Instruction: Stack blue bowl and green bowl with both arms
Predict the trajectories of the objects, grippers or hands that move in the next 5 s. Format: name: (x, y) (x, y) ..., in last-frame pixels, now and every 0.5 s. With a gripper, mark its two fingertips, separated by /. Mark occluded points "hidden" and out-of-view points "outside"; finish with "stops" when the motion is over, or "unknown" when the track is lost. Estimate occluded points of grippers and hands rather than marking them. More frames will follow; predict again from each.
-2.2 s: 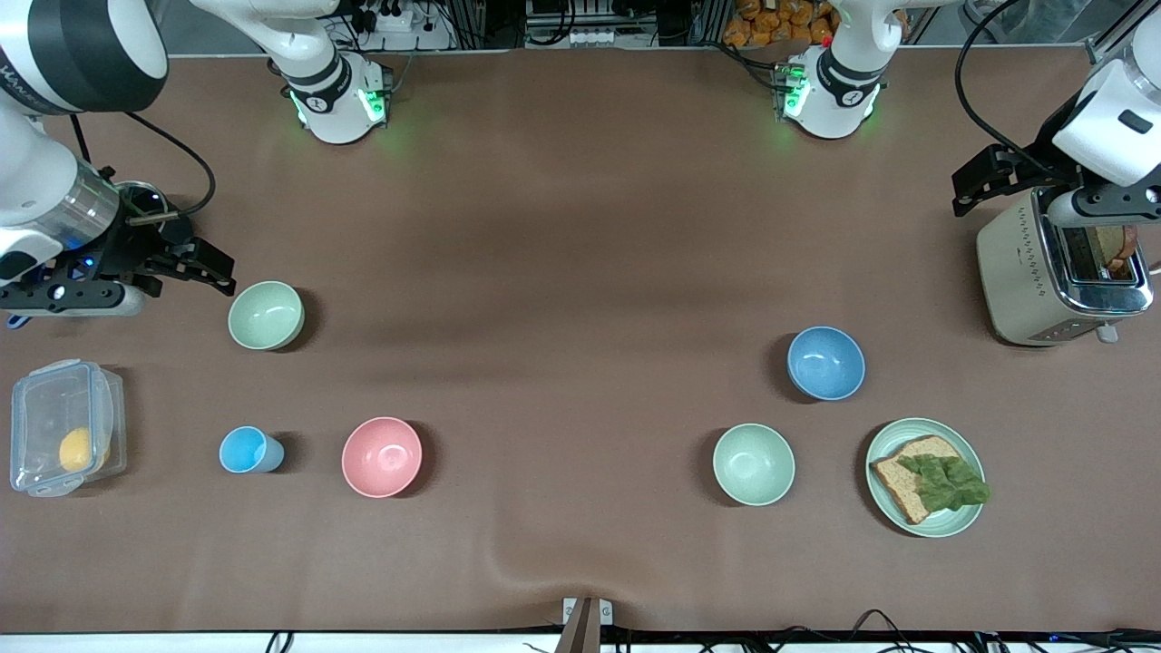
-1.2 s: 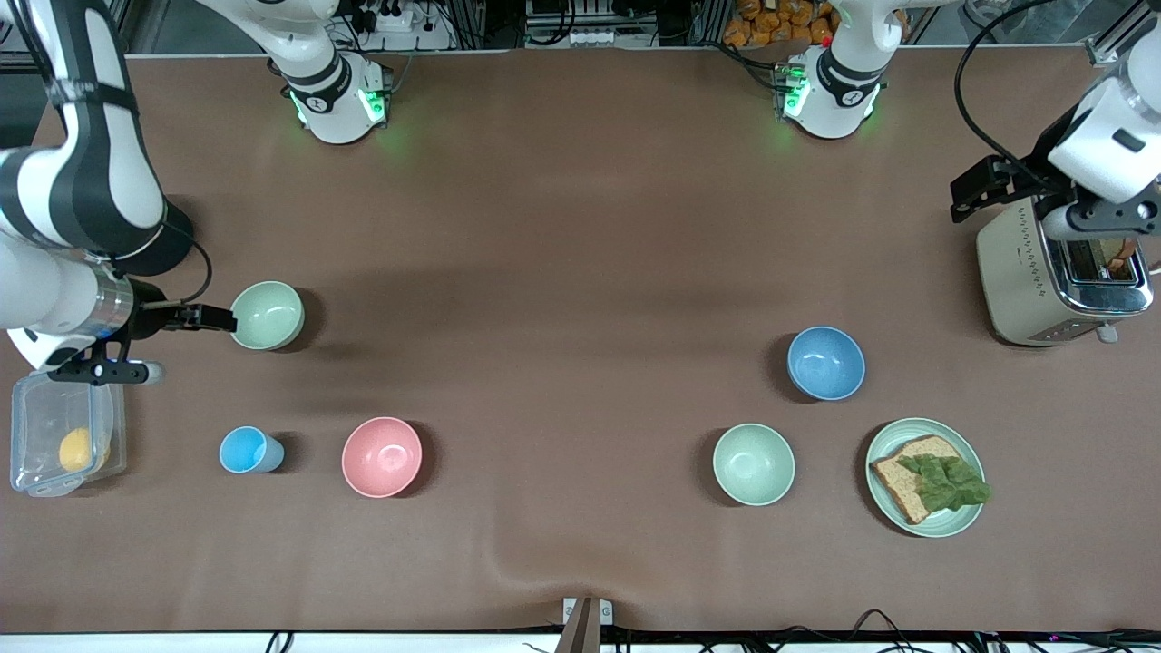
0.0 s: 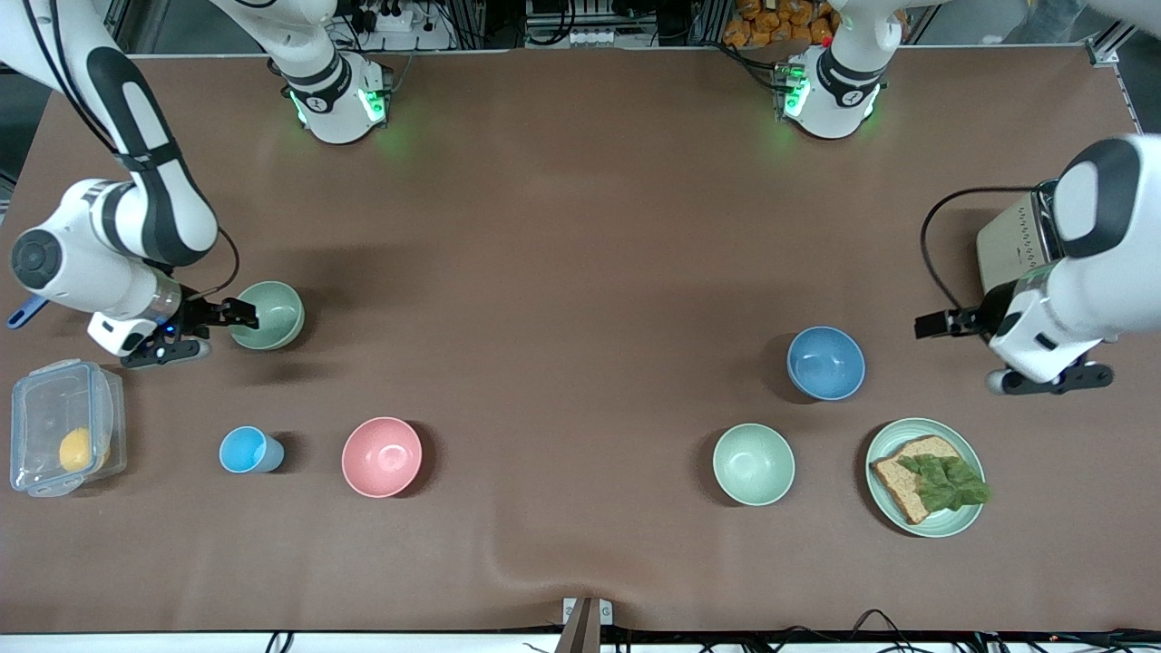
green bowl: (267, 316) (267, 316) (263, 317) (275, 313) (288, 308) (343, 302) (412, 296) (484, 283) (558, 265) (596, 263) (610, 271)
blue bowl: (825, 363) (825, 363) (825, 363) (827, 363) (829, 363) (831, 362) (834, 361) (805, 354) stops
robot's left gripper: (919, 333)/(978, 327) (878, 360)/(930, 355) (850, 363)/(897, 359) (838, 364)/(879, 361) (852, 364)/(860, 363) (860, 370)/(863, 369) (880, 366)/(884, 366) (833, 348)/(837, 347) stops
robot's right gripper: (208, 333)/(254, 324) (210, 336)/(252, 322) (233, 333)/(243, 330) (237, 325)/(240, 325) (255, 318)/(258, 317) (307, 310)/(309, 310) (380, 295)/(382, 295) (453, 277)/(455, 277) (538, 257)/(540, 258) (569, 252)/(572, 253) (586, 262)/(588, 263)

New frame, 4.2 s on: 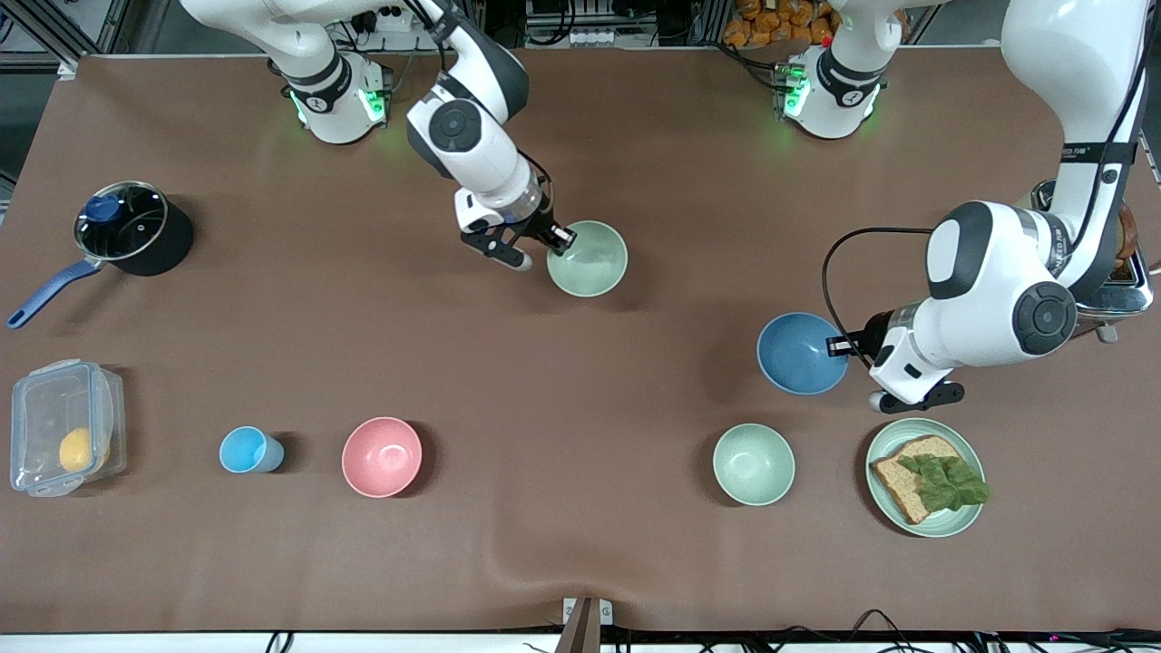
green bowl: (586, 258) (603, 267) (615, 274) stops
blue bowl: (802, 352) (802, 352) (802, 352) (762, 333) (720, 314) (678, 294) (636, 271) (615, 265) stops
robot's left gripper: (831, 348)/(834, 347) (831, 347)/(834, 347) (830, 347)/(833, 346) (819, 344)/(822, 343) (746, 308)/(750, 307) (710, 290)/(713, 290) (667, 271)/(671, 271) (641, 261)/(644, 261) (639, 264)/(642, 264) (639, 267)/(642, 267) (631, 288)/(661, 287)
robot's right gripper: (558, 251)/(560, 252) (576, 257)/(578, 258) (588, 264)/(590, 265) (574, 261)/(599, 275) (553, 268)/(587, 293) (524, 287)/(553, 320) (547, 282)/(562, 323) (555, 288)/(565, 329) stops

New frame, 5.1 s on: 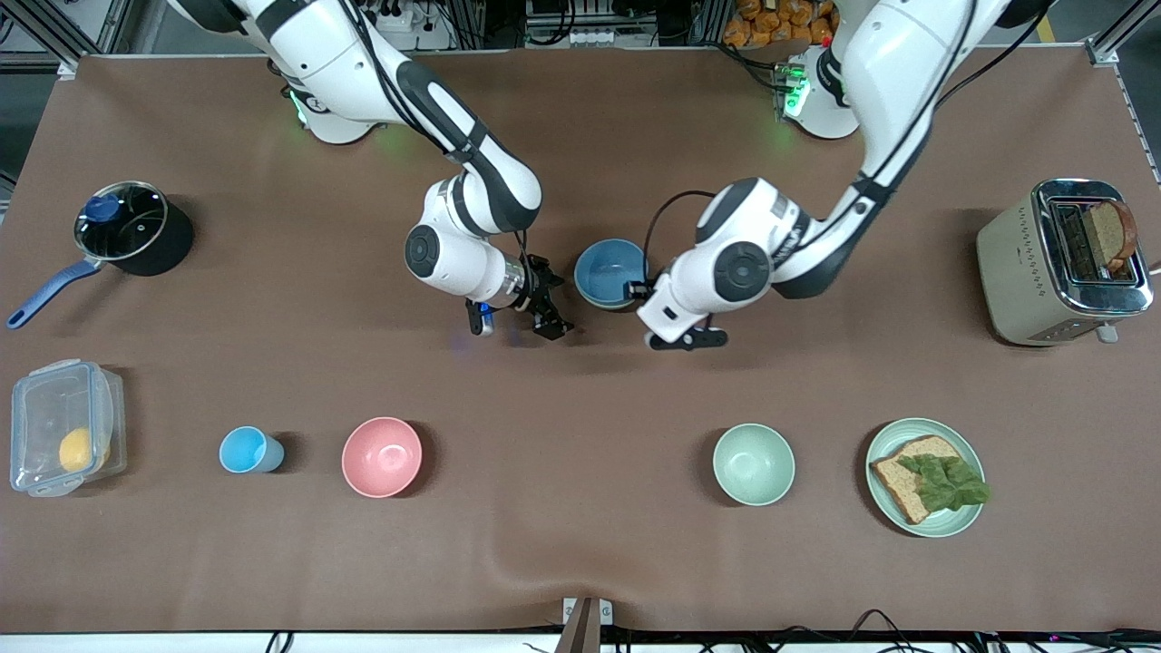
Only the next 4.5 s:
robot's left gripper: (634, 295)/(671, 293) (698, 343)/(751, 337) (811, 356)/(873, 347) (921, 290)/(994, 284) (952, 243)/(1029, 235) (953, 213)/(1032, 215) (950, 206)/(1028, 210) (952, 197)/(1031, 196) (967, 200)/(1046, 197) (968, 200)/(1047, 197)
robot's right gripper: (560, 284)/(569, 325) (547, 283)/(558, 327) (476, 291)/(493, 336) (414, 295)/(439, 335) (356, 300)/(386, 335) (286, 294)/(328, 321) (243, 285)/(295, 295) (153, 273)/(214, 276) (119, 259)/(184, 262) (125, 259)/(190, 262)

